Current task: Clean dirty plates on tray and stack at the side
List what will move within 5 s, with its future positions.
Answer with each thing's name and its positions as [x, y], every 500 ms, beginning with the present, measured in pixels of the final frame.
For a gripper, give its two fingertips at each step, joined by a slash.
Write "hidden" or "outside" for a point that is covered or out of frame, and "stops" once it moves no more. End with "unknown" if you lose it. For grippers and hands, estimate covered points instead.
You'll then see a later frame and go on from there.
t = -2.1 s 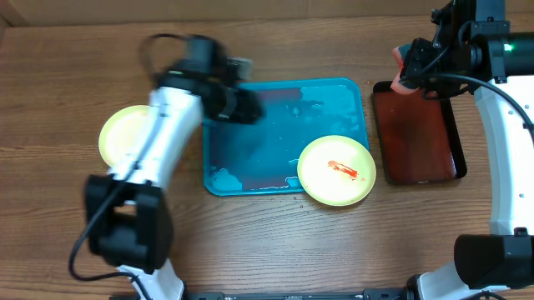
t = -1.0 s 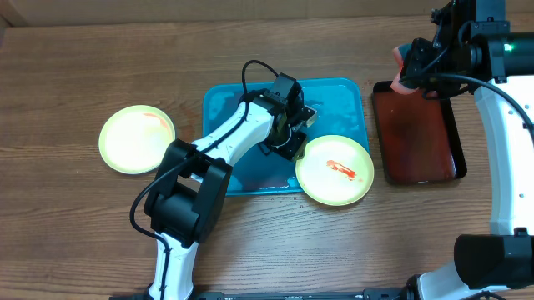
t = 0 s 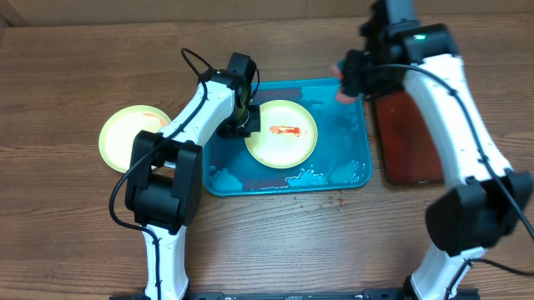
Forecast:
yellow plate with red smear: [281, 133] [290, 137] [290, 137] [287, 139] [302, 142] [303, 142] [289, 142] [282, 137] [275, 132] [267, 120] [262, 99]
pink and green sponge: [345, 82] [308, 113] [307, 127] [280, 137] [295, 142] [326, 136] [311, 139] [322, 121] [333, 104] [375, 94] [418, 92]
robot's left gripper: [247, 135]/[247, 135] [255, 139]/[255, 139] [256, 140]/[256, 140] [254, 140]/[254, 140] [266, 142]/[266, 142] [266, 142]/[267, 142] [255, 140]/[255, 140] [252, 139]/[252, 139] [243, 135]/[243, 135] [223, 100]/[223, 100] [235, 93]/[235, 93]
robot's right gripper: [345, 87]/[345, 87] [308, 119]/[308, 119] [309, 134]/[309, 134] [273, 140]/[273, 140] [299, 147]/[299, 147] [333, 140]/[333, 140] [309, 144]/[309, 144] [272, 150]/[272, 150] [313, 121]/[313, 121] [392, 95]/[392, 95] [422, 96]/[422, 96]

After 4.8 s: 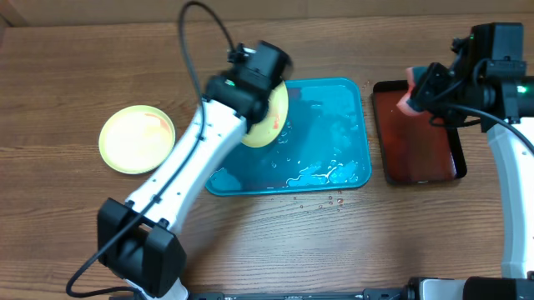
yellow plate with red smear: [262, 111] [260, 85] [257, 76] [264, 82] [230, 92] [176, 106] [134, 133] [136, 137] stops
pink and green sponge: [413, 92] [424, 93] [425, 93] [425, 94] [425, 95] [425, 95] [425, 95] [425, 95] [422, 106] [419, 119] [416, 123]
robot's left gripper: [229, 97]/[229, 97] [237, 87]/[237, 87] [239, 78]/[239, 78] [246, 84]/[246, 84] [205, 95]/[206, 95] [105, 135]/[106, 135] [107, 159]/[107, 158] [100, 175]/[120, 150] [142, 106]/[176, 95] [201, 91]/[240, 93] [201, 90]/[241, 93]
robot's right gripper: [415, 96]/[415, 96] [424, 97]/[424, 97] [425, 98]/[425, 98] [425, 99]/[425, 99] [426, 100]/[426, 100] [426, 99]/[426, 99] [426, 99]/[426, 99] [426, 99]/[426, 100] [423, 106]/[424, 106] [418, 128]/[418, 128] [402, 133]/[429, 127]

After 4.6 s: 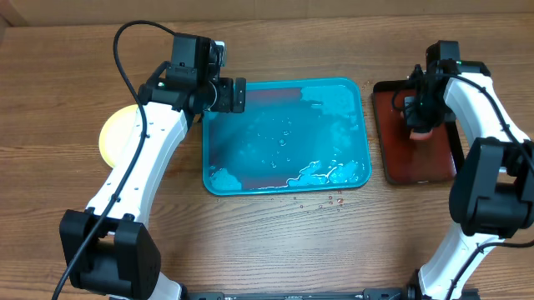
robot's left gripper: [201, 90]/[241, 93] [201, 90]/[241, 93] [201, 90]/[241, 92] [201, 90]/[241, 92] [201, 90]/[241, 92] [200, 90]/[241, 92] [200, 90]/[240, 92] [200, 90]/[240, 92] [200, 90]/[240, 92] [194, 87]/[235, 89] [177, 94]/[222, 100]
robot's right gripper: [417, 128]/[417, 128] [402, 137]/[429, 131] [416, 97]/[464, 90] [450, 112]/[517, 108] [441, 99]/[506, 92] [394, 145]/[447, 131] [380, 171]/[428, 158] [380, 174]/[426, 164] stops

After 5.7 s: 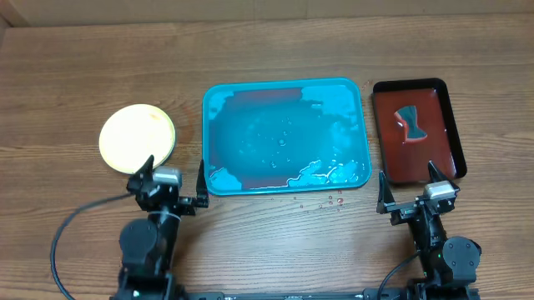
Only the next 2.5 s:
robot's left gripper: [154, 158]/[201, 163] [155, 167]/[201, 176] stops

